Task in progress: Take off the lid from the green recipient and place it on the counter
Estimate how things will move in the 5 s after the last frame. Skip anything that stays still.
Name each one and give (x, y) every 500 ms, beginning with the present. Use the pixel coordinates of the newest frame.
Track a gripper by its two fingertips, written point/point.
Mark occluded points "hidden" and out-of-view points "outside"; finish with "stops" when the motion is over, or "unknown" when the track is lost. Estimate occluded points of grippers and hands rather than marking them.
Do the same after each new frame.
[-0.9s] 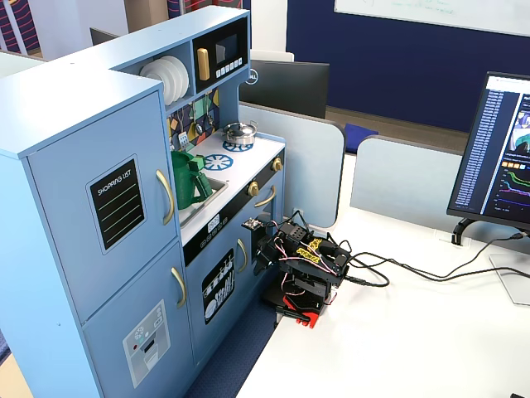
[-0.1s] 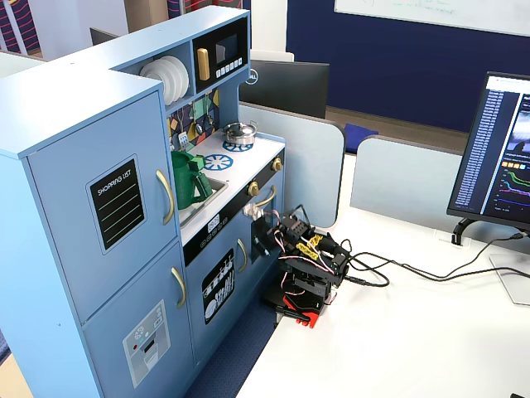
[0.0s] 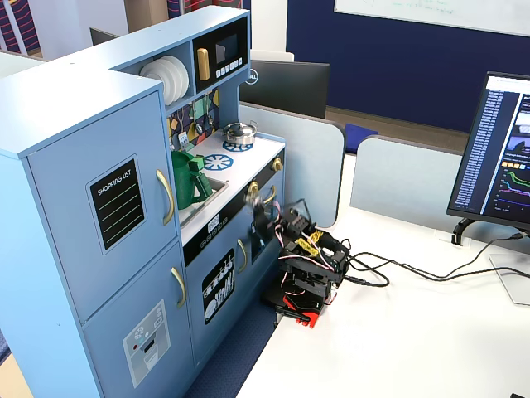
green lid: (181, 159) (181, 159) (181, 159) (181, 159) (181, 159) (181, 158) (201, 153) (221, 148) (226, 151) (225, 165) (224, 166)
black robot gripper: (252, 251)/(255, 248) (207, 181)/(226, 167) (195, 175)/(213, 157) (184, 173)/(200, 156) (181, 171)/(197, 156) (188, 164)/(197, 156) (207, 158)/(218, 151) (227, 152)/(238, 147) (232, 154)/(244, 150) (232, 167)/(243, 163) (225, 169)/(243, 163)

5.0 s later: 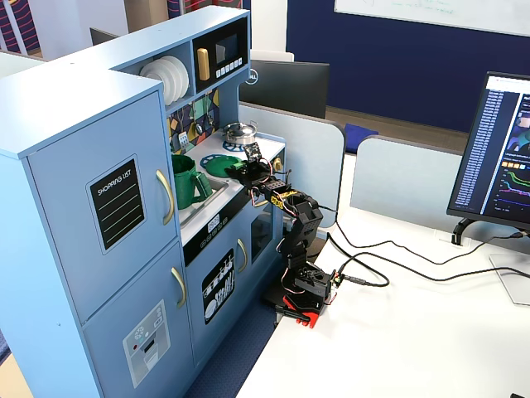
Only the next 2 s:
black robot gripper: (225, 169)/(243, 163) (232, 206)/(247, 205) (240, 243)/(251, 246) (247, 264)/(254, 267) (254, 275)/(258, 273)

